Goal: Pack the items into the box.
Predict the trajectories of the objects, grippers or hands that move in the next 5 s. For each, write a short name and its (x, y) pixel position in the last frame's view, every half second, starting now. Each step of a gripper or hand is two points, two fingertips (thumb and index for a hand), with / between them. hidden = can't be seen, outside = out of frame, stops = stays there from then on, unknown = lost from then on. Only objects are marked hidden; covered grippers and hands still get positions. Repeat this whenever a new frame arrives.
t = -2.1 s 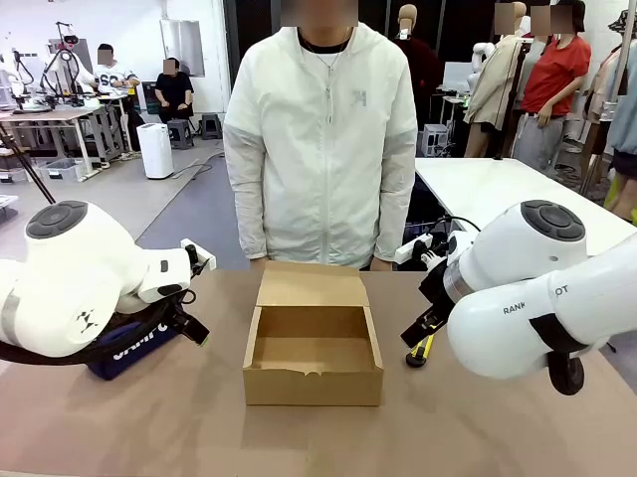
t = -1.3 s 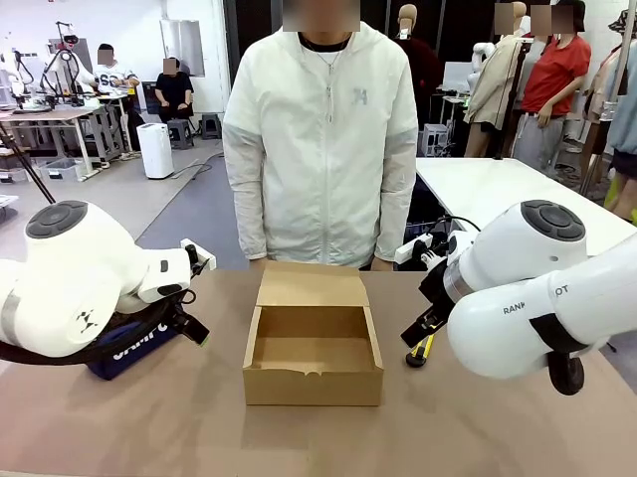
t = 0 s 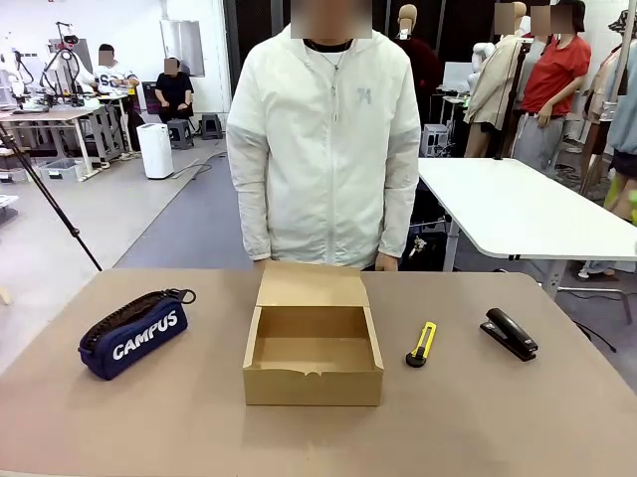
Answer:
hand on the left: (272, 287)/(267, 299) (269, 286)/(264, 298) (266, 284)/(260, 296) (258, 286)/(252, 298) (249, 289)/(243, 301) (256, 290)/(250, 301) (267, 290)/(261, 302) (272, 290)/(267, 302) (271, 290)/(265, 302) (267, 289)/(262, 301) (262, 286)/(258, 299)
hand on the right: (374, 279)/(380, 292) (406, 275)/(425, 289) (438, 270)/(469, 286) (442, 268)/(475, 283) (439, 267)/(472, 280) (417, 273)/(439, 286) (391, 282)/(398, 294) (382, 286)/(387, 297) (377, 287)/(382, 299) (373, 285)/(378, 297) (370, 276)/(376, 289)
robot's right gripper: (635, 249)/(632, 201) outside outside outside (583, 300)/(543, 276) (565, 312)/(521, 309) (568, 322)/(525, 318) (551, 342)/(508, 338) (555, 339)/(511, 336) (546, 332)/(510, 338) (529, 328)/(507, 339)

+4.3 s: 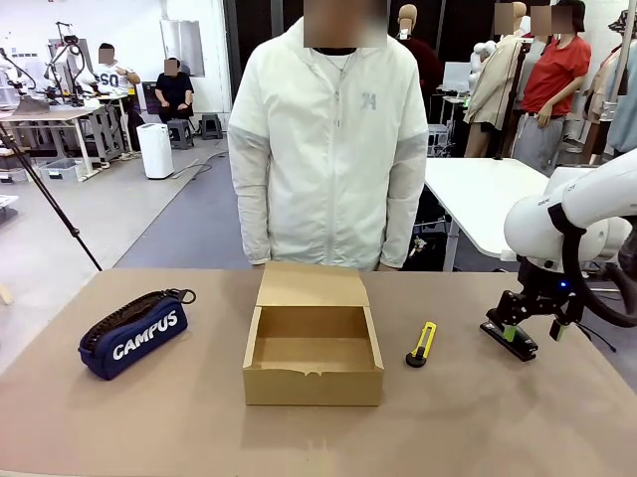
black stapler: (510, 334) (510, 334) (510, 334) (510, 334) (510, 334) (513, 334) (533, 320) (557, 311) (534, 302) (445, 280) (356, 285)
robot's right gripper: (554, 339)/(510, 338) (530, 325)/(506, 335) (528, 324)/(506, 335) (517, 329)/(493, 341) (516, 334)/(497, 344) (513, 336)/(503, 341) (529, 329)/(517, 334) (569, 308)/(554, 311) (568, 314)/(553, 317) (467, 271)/(455, 275) (346, 288)/(341, 298)

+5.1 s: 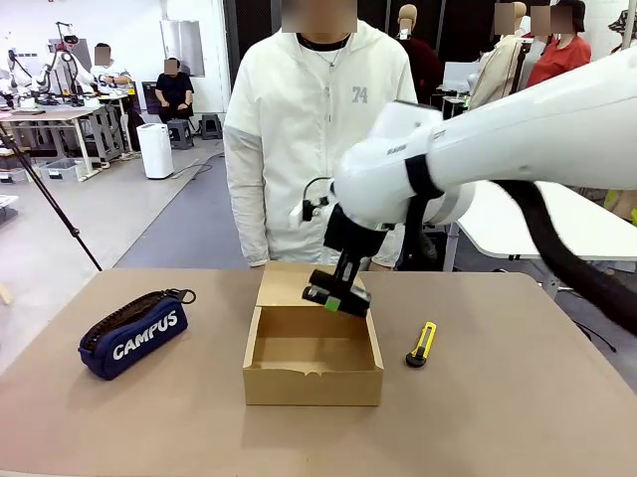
black stapler: (337, 294) (322, 326) (318, 347) (318, 359) stops
hand on the left: (269, 290)/(264, 302) (269, 291)/(264, 303) (269, 291)/(264, 303) (268, 291)/(263, 303) (268, 291)/(263, 303) (269, 291)/(264, 303) (269, 291)/(264, 303) (271, 291)/(266, 303) (271, 290)/(266, 302) (264, 289)/(258, 301) (255, 288)/(249, 300)
hand on the right: (368, 287)/(373, 299) outside outside outside (368, 288)/(373, 300) (367, 288)/(372, 300) (367, 288)/(372, 300) (369, 287)/(374, 299) (376, 269)/(385, 279) (386, 276)/(407, 293) (391, 284)/(420, 306)
robot's right gripper: (334, 296)/(331, 307) (316, 328)/(316, 340) (314, 349)/(314, 361) (316, 339)/(315, 363) (345, 300)/(340, 327) (434, 256)/(418, 262) (535, 264)/(521, 234) (560, 255)/(563, 209) (555, 254)/(553, 210) stops

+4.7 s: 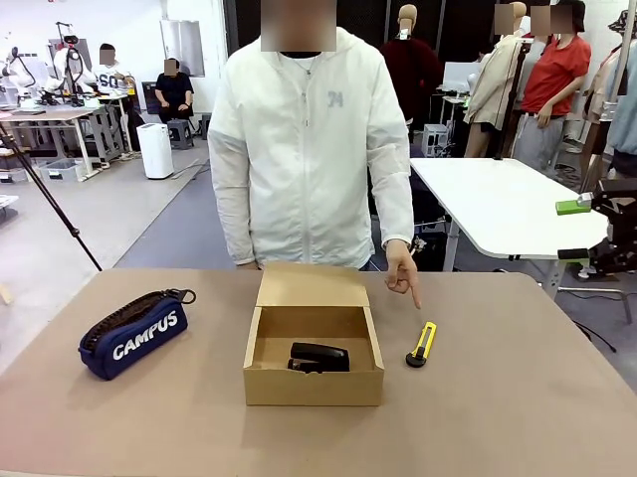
hand on the left: (259, 288)/(253, 300) (252, 288)/(246, 300) (257, 288)/(251, 300) (265, 287)/(259, 299) (272, 287)/(267, 299) (274, 289)/(269, 301) (270, 290)/(265, 302) (265, 291)/(260, 303) (264, 291)/(260, 303) (268, 289)/(263, 301) (269, 286)/(263, 298)
hand on the right: (391, 285)/(419, 308) (390, 283)/(420, 305) (387, 273)/(409, 291) (384, 263)/(395, 275) (377, 277)/(382, 289) (375, 287)/(379, 299) stops
robot's right gripper: (557, 255)/(555, 210) (555, 256)/(552, 213) (476, 288)/(442, 263) (476, 307)/(432, 311) (471, 309)/(427, 310) (453, 337)/(409, 338) (452, 347)/(409, 348) (449, 348)/(406, 336) (448, 353)/(409, 336) (448, 356)/(408, 341) (446, 350)/(408, 334)

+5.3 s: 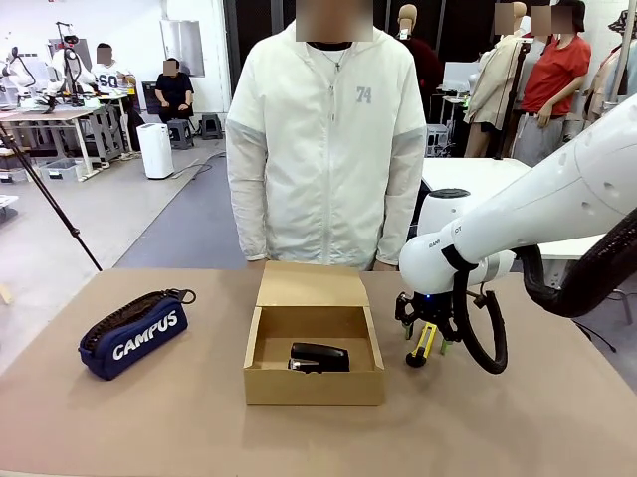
yellow utility knife: (422, 345) (420, 344) (420, 344) (423, 316) (409, 287) (384, 288) (354, 304) (324, 320) (313, 333) (312, 353) (312, 354)
robot's right gripper: (442, 350)/(410, 337) (431, 345)/(418, 340) (430, 346)/(419, 342) (437, 315)/(425, 314) (404, 275)/(393, 278) (386, 282)/(381, 286) (364, 282)/(359, 288) (304, 313)/(304, 322) (308, 334)/(309, 343) (307, 329)/(307, 343) (309, 312)/(310, 340)

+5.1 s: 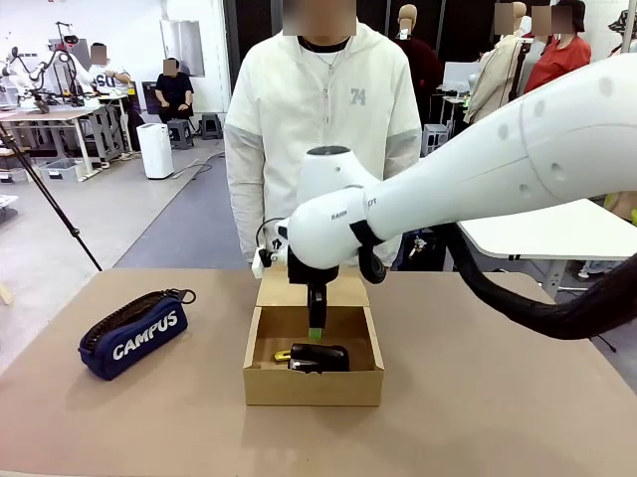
hand on the left: (269, 287)/(263, 299) (270, 287)/(264, 299) (271, 287)/(265, 299) (273, 287)/(268, 299) (275, 286)/(270, 298) (274, 258)/(261, 266) (214, 246)/(177, 258) (206, 254)/(172, 268) (200, 259)/(168, 275) (201, 254)/(169, 271) (230, 251)/(233, 261)
robot's left gripper: outside outside outside outside outside outside outside outside (60, 227)/(37, 264) (126, 271)/(81, 274) (121, 275)/(75, 272)
robot's right gripper: (312, 306)/(313, 336) (372, 255)/(369, 273) (551, 249)/(548, 237) (597, 283)/(595, 253) (589, 269)/(588, 241) stops

